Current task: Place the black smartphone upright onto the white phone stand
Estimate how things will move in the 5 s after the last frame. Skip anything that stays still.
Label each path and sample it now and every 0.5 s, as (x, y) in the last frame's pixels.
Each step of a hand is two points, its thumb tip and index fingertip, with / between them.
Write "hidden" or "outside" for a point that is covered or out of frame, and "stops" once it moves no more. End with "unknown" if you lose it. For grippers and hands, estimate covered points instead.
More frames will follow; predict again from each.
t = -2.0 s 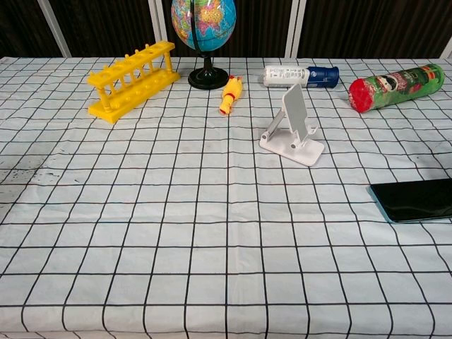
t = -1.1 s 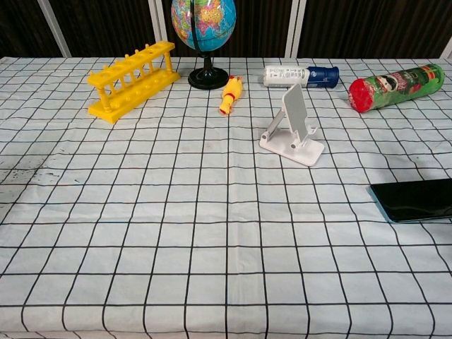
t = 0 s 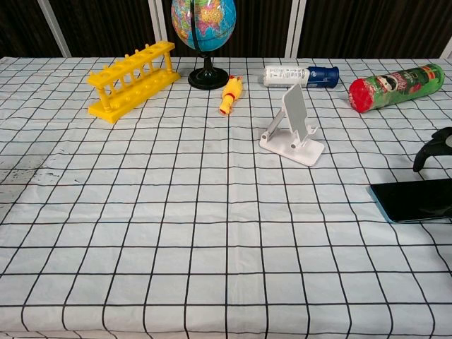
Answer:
black smartphone: (426, 200) (426, 200) (426, 198) (425, 199) (425, 199) (426, 200) (423, 196) (416, 182) (407, 143) (379, 101) (340, 78)
five-fingered robot hand: (451, 218)/(416, 170) (444, 220)/(415, 177) (446, 219)/(419, 178) (443, 221)/(413, 178) (439, 222)/(408, 180) (436, 222)/(408, 182) (432, 219)/(407, 178) (422, 206)/(402, 163) (408, 166)/(400, 126) (374, 121)/(379, 88) (329, 93)/(345, 70)

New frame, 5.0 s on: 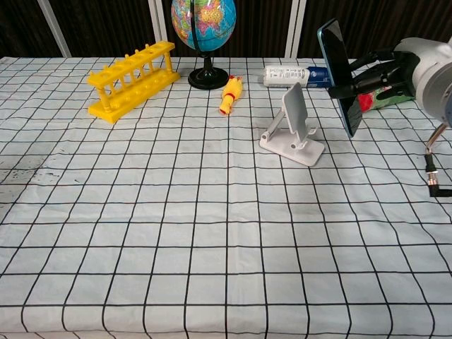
black smartphone: (340, 78) (332, 73) (320, 80) (312, 83) (307, 85) (305, 84) (302, 87) (297, 91) (296, 92) (298, 91) (296, 94)
five-fingered robot hand: (329, 93)/(345, 70) (318, 86)/(339, 68) (306, 92)/(327, 74) (297, 95)/(319, 78) (291, 97)/(313, 80) (289, 96)/(311, 79) (287, 98)/(309, 81) (283, 102)/(305, 83) (282, 104)/(303, 84) (284, 104)/(305, 83) (282, 109)/(305, 86)

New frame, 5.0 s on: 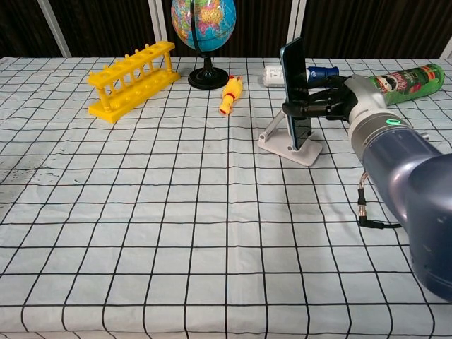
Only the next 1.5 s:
five-fingered robot hand: (282, 108)/(304, 85) (275, 120)/(307, 86) (290, 121)/(331, 76) (321, 124)/(355, 71)

